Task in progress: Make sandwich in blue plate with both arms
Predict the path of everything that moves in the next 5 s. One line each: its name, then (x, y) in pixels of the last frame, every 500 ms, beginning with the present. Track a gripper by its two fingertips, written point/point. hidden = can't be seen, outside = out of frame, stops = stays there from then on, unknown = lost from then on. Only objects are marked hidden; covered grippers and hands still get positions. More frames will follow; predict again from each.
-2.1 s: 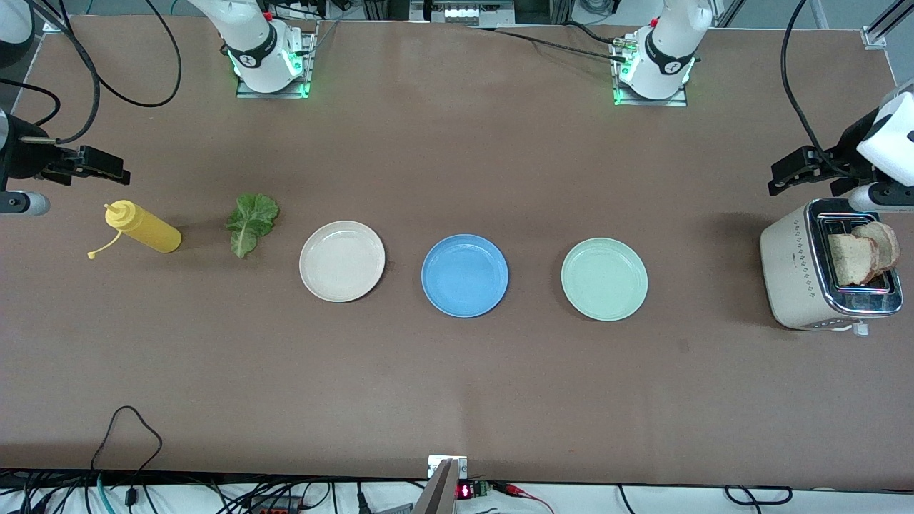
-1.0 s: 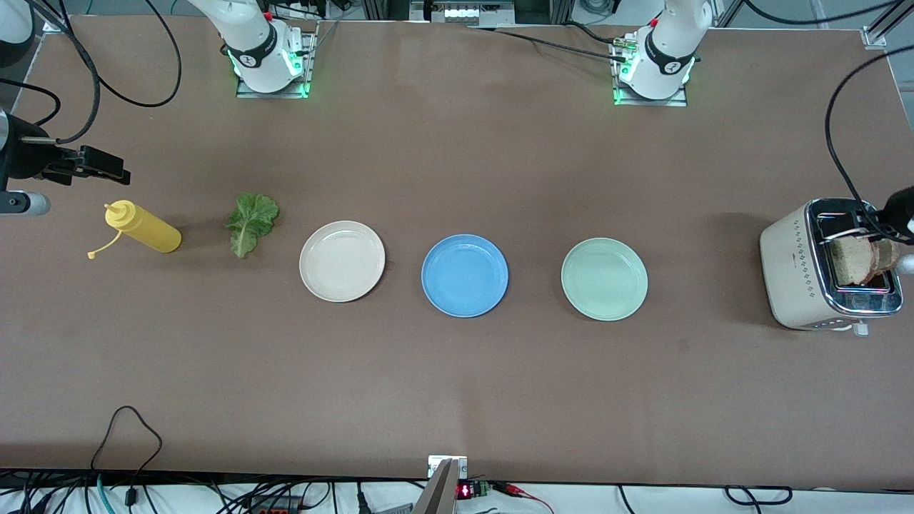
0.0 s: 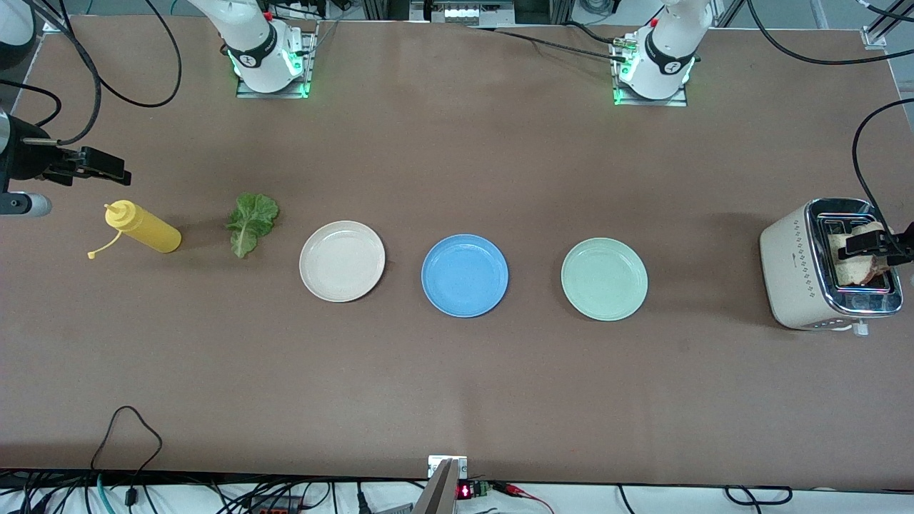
white bread slice: (853, 258) (853, 258) (855, 253) (832, 245) (714, 244) (531, 269) (470, 286) (455, 277) (454, 271) (452, 272) (461, 275)
robot's left gripper: (842, 255)/(888, 261) (841, 256)/(870, 261) (842, 253)/(851, 255) (873, 233)/(878, 234) (721, 235)/(725, 236) (519, 260)/(523, 260) (470, 280)/(474, 280) (454, 265)/(457, 265) (455, 263)/(458, 262) (452, 264)/(462, 263) (471, 280)/(503, 274)
robot's right gripper: (73, 180)/(127, 180) (91, 191)/(142, 190) (98, 190)/(149, 189) (137, 209)/(185, 206) (183, 232)/(225, 230) (210, 238)/(248, 236) (218, 242)/(255, 240) (224, 242)/(259, 240) (239, 243)/(249, 242) (242, 244)/(244, 244) (235, 251)/(237, 251)

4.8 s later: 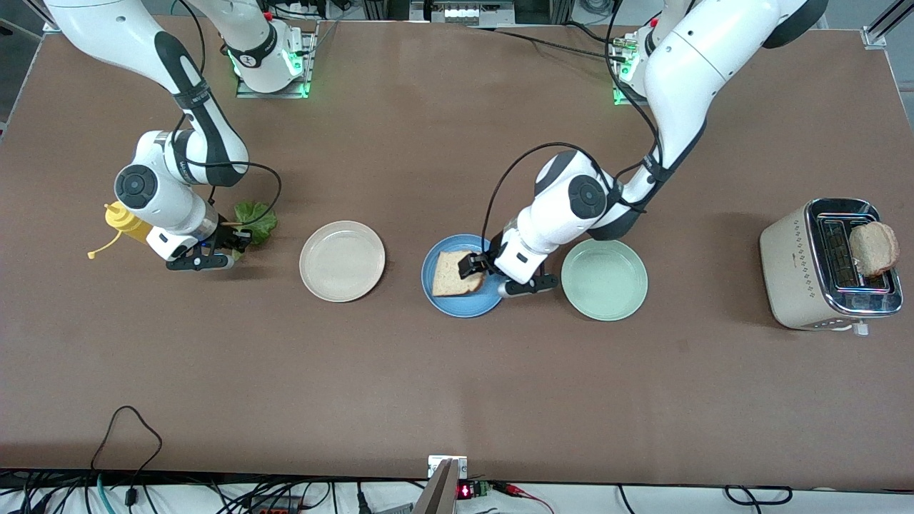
green lettuce leaf: (250, 224) (245, 224) (287, 224) (386, 241) (454, 259) (471, 266) (467, 268) stops
robot's left gripper: (461, 275)/(485, 271) (502, 283)/(536, 277) (608, 297)/(650, 293) (687, 303)/(739, 305) (768, 286)/(824, 285) (791, 223)/(850, 221) (784, 216)/(842, 214) stops
robot's right gripper: (238, 250)/(240, 249) (222, 252)/(224, 252) (268, 248)/(270, 248) (365, 246)/(367, 247) (429, 270)/(430, 272) (442, 271)/(443, 273) (439, 265)/(446, 279) (427, 259)/(443, 293) (361, 251)/(389, 281) (246, 219)/(287, 233) (125, 189)/(171, 180)

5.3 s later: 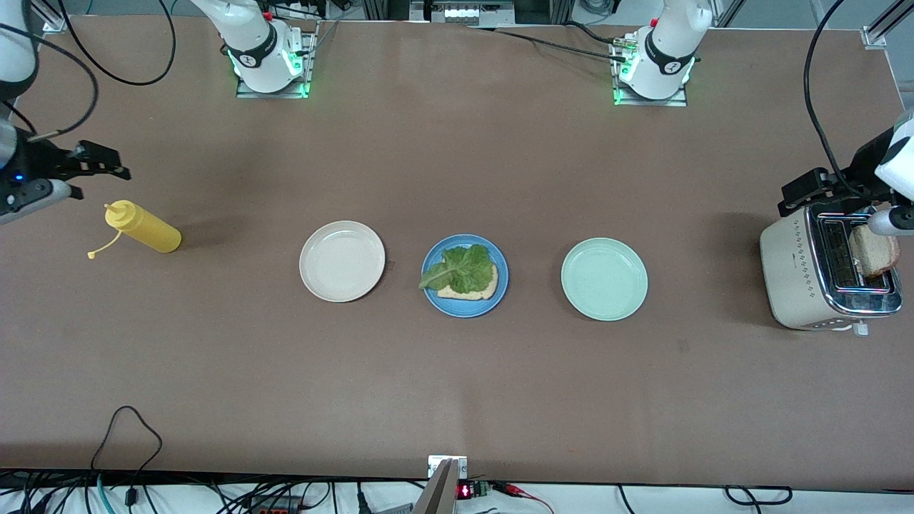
yellow mustard squeeze bottle: (144, 227) (144, 227) (144, 227) (144, 227) (145, 228) (146, 231) (147, 234) (164, 240) (183, 246) (283, 235) (344, 229)
robot's right gripper: (81, 195)/(125, 176) (36, 215)/(72, 182) (61, 229)/(85, 192) (109, 238)/(127, 203) (126, 248)/(144, 214) (145, 252)/(160, 218) (160, 252)/(170, 228) (165, 272)/(173, 247) (196, 267)/(202, 240) (271, 254)/(280, 227) (332, 243)/(341, 219)

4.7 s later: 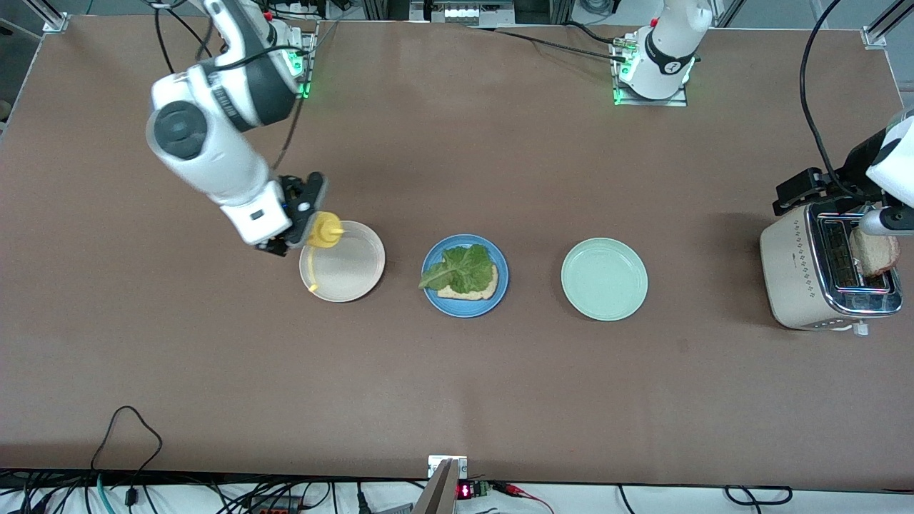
yellow mustard squeeze bottle: (320, 230) (357, 228) (371, 234) (348, 250) (266, 250) (177, 236) (168, 231) (165, 229) (169, 230) stops
robot's left gripper: (777, 210)/(835, 209) (776, 210)/(834, 209) (775, 209)/(833, 209) (775, 209)/(833, 209) (774, 209)/(832, 208) (773, 209)/(831, 208) (773, 209)/(831, 208) (767, 214)/(824, 214) (831, 239)/(879, 229) (868, 245)/outside (874, 241)/(913, 245)
robot's right gripper: (296, 246)/(307, 220) (346, 246)/(354, 223) (364, 251)/(371, 229) (345, 266)/(352, 243) (255, 272)/(262, 245) (190, 258)/(192, 231) (169, 244)/(173, 221) (185, 244)/(188, 222) (189, 246)/(192, 226) (175, 255)/(182, 219) (130, 255)/(142, 219)

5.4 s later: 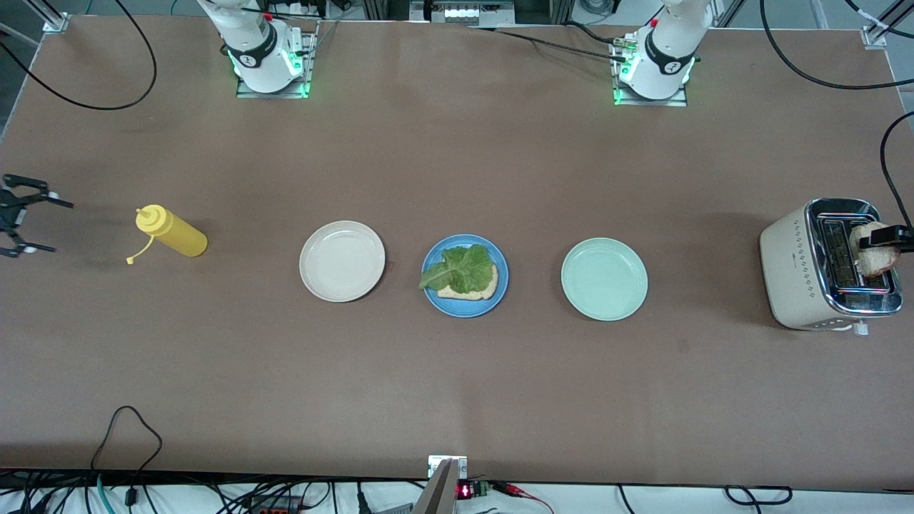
white bread slice: (874, 248) (858, 237) (842, 225) (823, 215) (697, 228) (572, 242) (456, 255) (457, 261) (461, 267) (468, 273) (473, 277)
robot's left gripper: (863, 244)/(893, 249) (865, 245)/(878, 247) (895, 230)/(901, 231) (830, 204)/(836, 206) (624, 257)/(629, 258) (503, 261)/(507, 261) (461, 246)/(465, 247) (464, 254)/(467, 254) (467, 261)/(476, 262) (475, 273)/(501, 278) (485, 281)/(514, 289)
robot's right gripper: (59, 249)/(75, 209) outside/(12, 172) (70, 187)/(126, 157) (100, 187)/(156, 173) (96, 192)/(150, 180) (95, 185)/(149, 174) stops

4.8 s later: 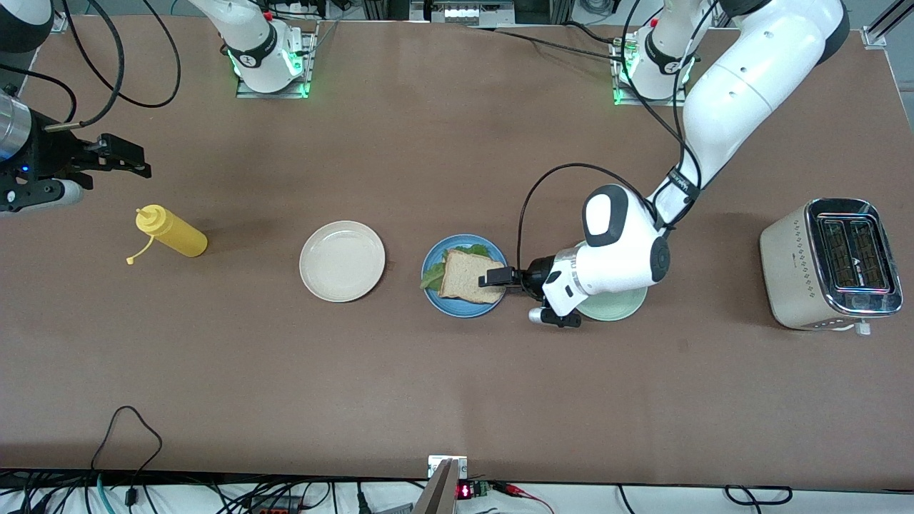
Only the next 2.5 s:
robot's left gripper: (480, 283)/(507, 288) (540, 284)/(575, 296) (665, 304)/(707, 308) (763, 235)/(819, 236) (763, 195)/(820, 196) (764, 179)/(820, 179)

